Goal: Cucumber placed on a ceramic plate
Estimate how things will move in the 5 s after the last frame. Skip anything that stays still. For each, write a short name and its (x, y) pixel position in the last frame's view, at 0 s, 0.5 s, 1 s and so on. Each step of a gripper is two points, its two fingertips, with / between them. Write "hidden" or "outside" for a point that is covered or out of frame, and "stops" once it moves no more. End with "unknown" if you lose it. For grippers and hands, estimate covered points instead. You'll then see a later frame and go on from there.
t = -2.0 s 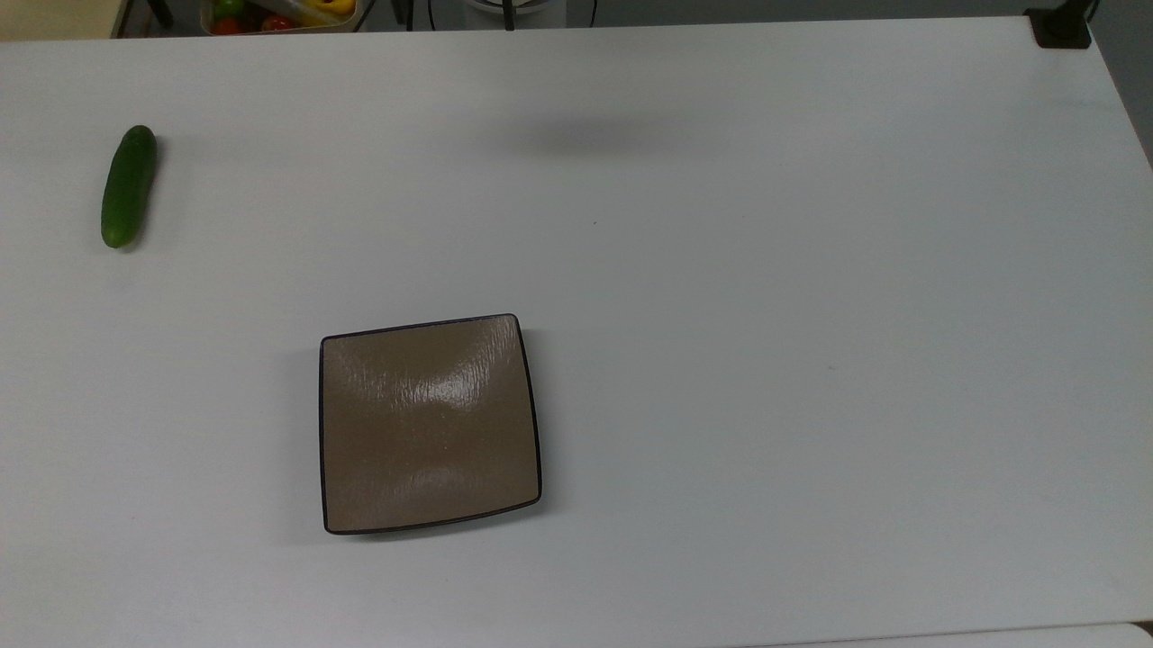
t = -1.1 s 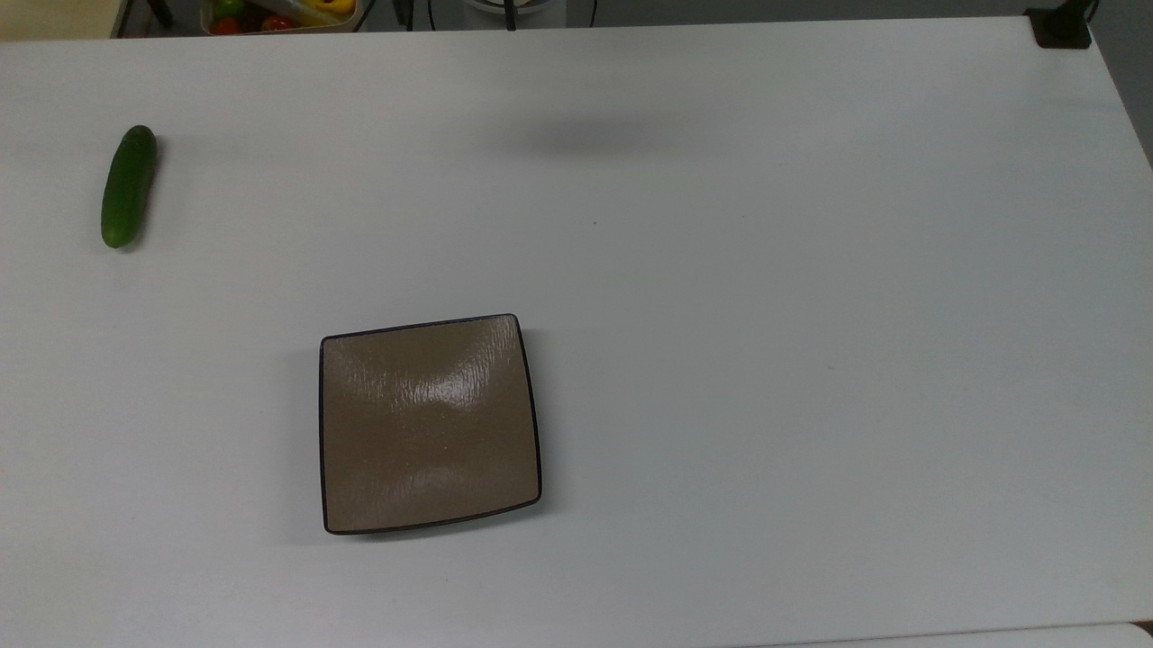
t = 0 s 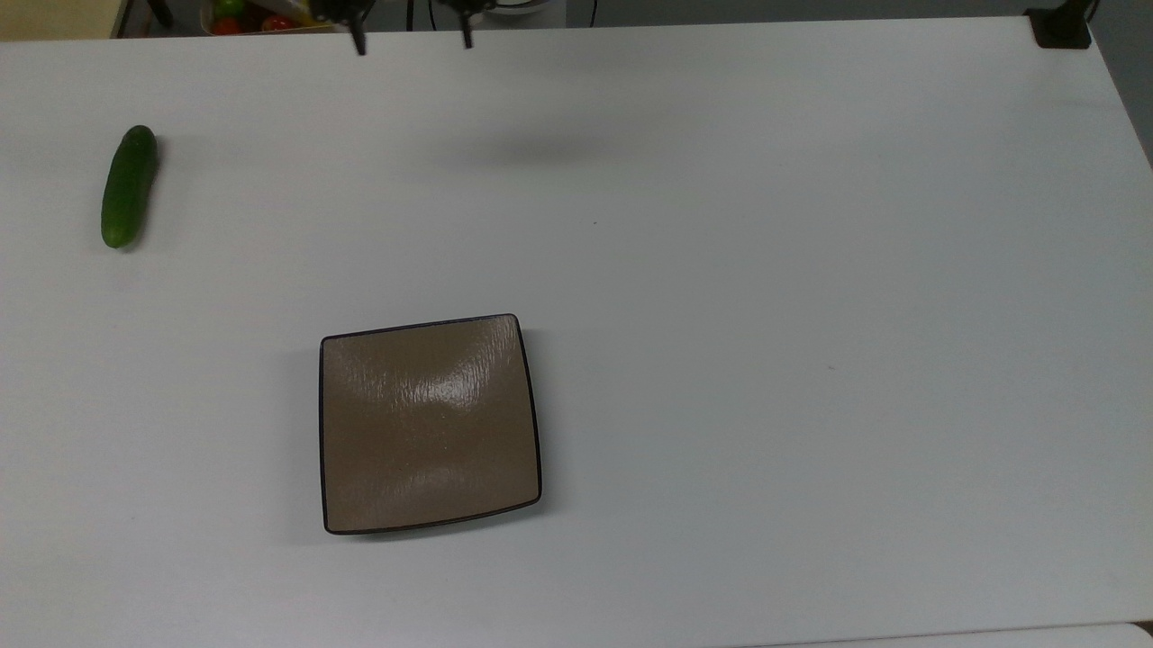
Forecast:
green cucumber: (128, 185) (128, 185) (128, 185) (128, 185) (128, 185) (128, 185) (128, 185) (129, 185) (122, 179) (144, 141) (207, 100)
gripper: (365, 47)/(462, 41) (225, 77)/(326, 85) (88, 89)/(186, 103) (63, 110)/(152, 123) (84, 146)/(167, 158) (87, 160)/(168, 171) (96, 171)/(171, 181) (117, 178)/(152, 183) (109, 171)/(145, 175) (124, 128)/(163, 131) (192, 95)/(234, 94)

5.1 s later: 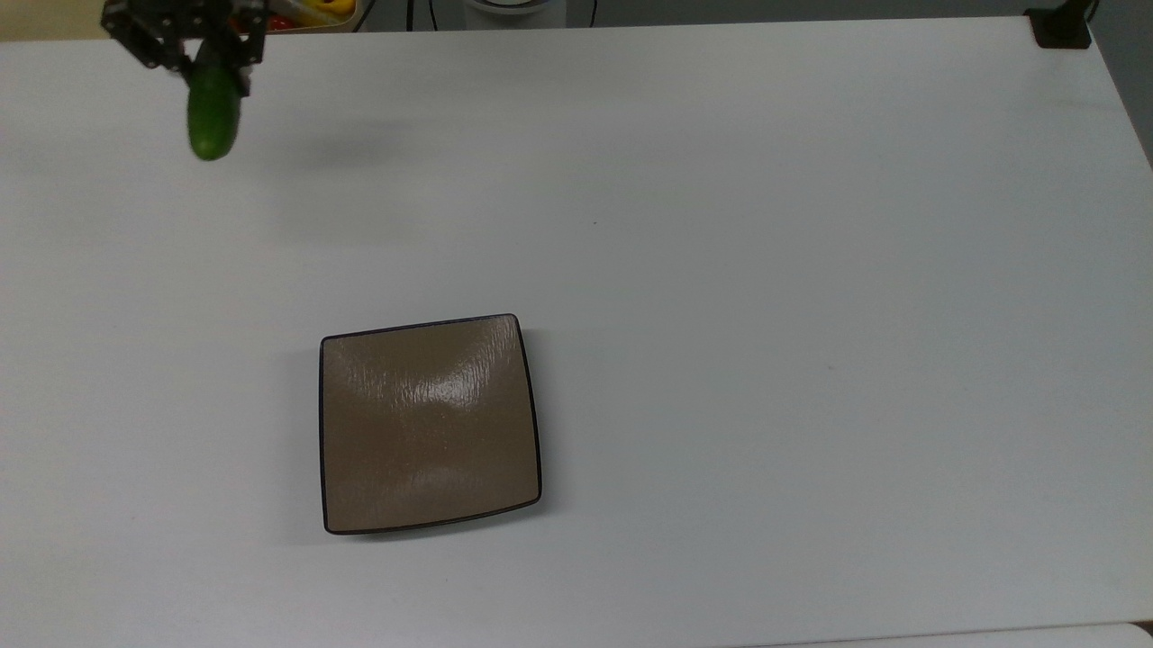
green cucumber: (214, 95) (323, 99) (379, 176) (384, 293) (392, 379) (410, 423) (418, 446) stops
gripper: (202, 91)/(244, 89) (309, 95)/(351, 89) (372, 174)/(412, 166) (370, 295)/(413, 290) (376, 382)/(418, 380) (395, 430)/(434, 429) (391, 431)/(460, 428) (371, 426)/(461, 422) (364, 347)/(464, 336) (364, 141)/(465, 118) outside

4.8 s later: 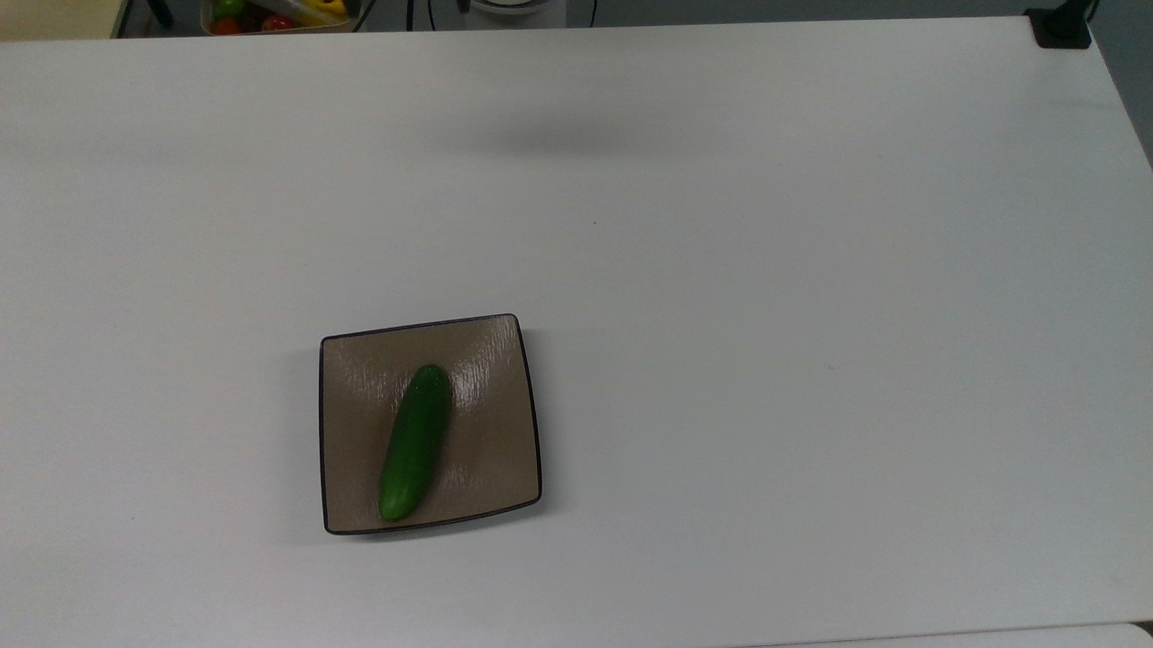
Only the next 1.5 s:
gripper: (359, 13)/(460, 8) outside (435, 37)/(534, 31) (429, 53)/(529, 46)

